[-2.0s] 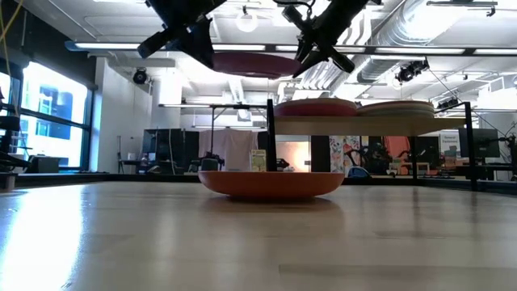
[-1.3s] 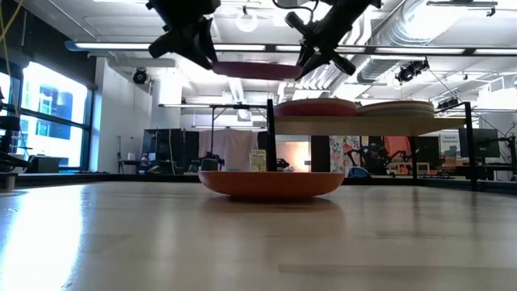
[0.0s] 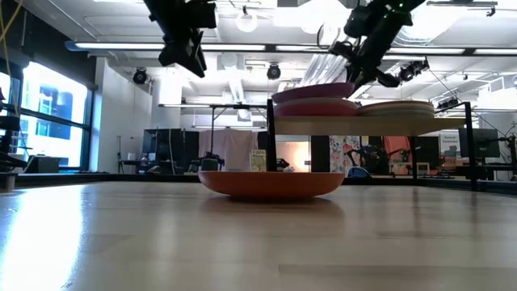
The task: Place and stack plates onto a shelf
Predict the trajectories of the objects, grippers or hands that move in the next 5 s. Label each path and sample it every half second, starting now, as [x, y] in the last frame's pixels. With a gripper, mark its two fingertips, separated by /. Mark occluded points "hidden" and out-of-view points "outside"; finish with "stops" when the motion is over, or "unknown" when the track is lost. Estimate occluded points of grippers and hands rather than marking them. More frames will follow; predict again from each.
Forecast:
robot's left gripper: [206, 69]/[204, 75] [205, 71]/[204, 77] [205, 71]/[204, 77] [205, 71]/[204, 77] [206, 71]/[205, 77] [206, 71]/[205, 77] [206, 71]/[205, 77] [204, 73]/[203, 78] [192, 86]/[191, 89] [155, 125]/[154, 126] [128, 143]/[128, 143]
robot's right gripper: [344, 96]/[344, 96] [344, 105]/[344, 105] [344, 105]/[344, 105] [339, 102]/[346, 105] [345, 94]/[353, 98] [347, 95]/[355, 99] [348, 95]/[356, 99] [347, 97]/[355, 101] [344, 81]/[353, 86] [342, 62]/[353, 68] [338, 86]/[352, 91]

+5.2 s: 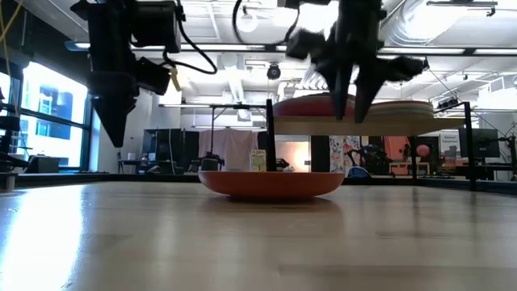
orange plate: [271, 184] [271, 184] [265, 184] [261, 184] [273, 175] [288, 120] [285, 58] [304, 61] [317, 78] [315, 89] [313, 98]
robot's left gripper: [120, 146]/[120, 146] [114, 146]/[112, 147] [113, 146]/[111, 146] [113, 146]/[110, 146] [113, 146]/[110, 146] [116, 145]/[113, 146] [137, 142]/[134, 145] [166, 138]/[165, 140] [172, 137]/[172, 139] stops
robot's right gripper: [341, 117]/[355, 120] [334, 161]/[348, 161] [325, 184]/[339, 184] [328, 188]/[332, 188] [338, 163]/[338, 163] [339, 107]/[339, 107] [336, 61]/[336, 61] [345, 58]/[345, 58] [354, 74]/[354, 74] [348, 88]/[348, 88] [347, 95]/[347, 95]

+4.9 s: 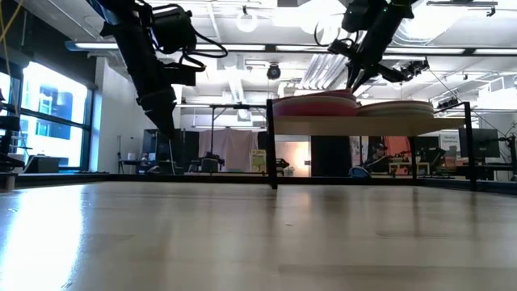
robot's left gripper: [173, 136]/[174, 139] [173, 136]/[174, 139] [174, 136]/[176, 138] [176, 135]/[178, 137] [176, 135]/[178, 137] [176, 133]/[178, 135] [167, 84]/[171, 81] [130, 59]/[134, 53] [118, 58]/[120, 51] [133, 81]/[134, 75] [142, 85]/[142, 81]
robot's right gripper: [347, 95]/[347, 95] [346, 95]/[346, 95] [349, 95]/[349, 95] [349, 96]/[350, 96] [347, 91]/[354, 95] [353, 83]/[360, 87] [359, 65]/[365, 69] [360, 36]/[365, 41] [338, 55]/[342, 60] [332, 58]/[335, 65] [345, 44]/[346, 53]

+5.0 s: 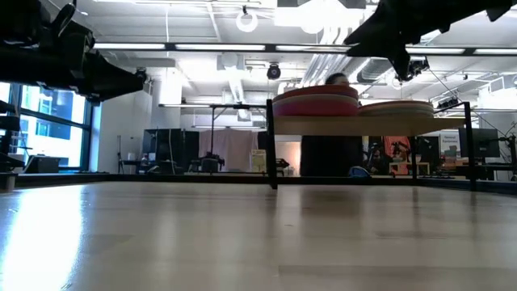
robot's right gripper: [345, 44]/[346, 53] [373, 49]/[372, 56] [411, 44]/[408, 50] [404, 71]/[401, 78] [410, 66]/[404, 74] stops

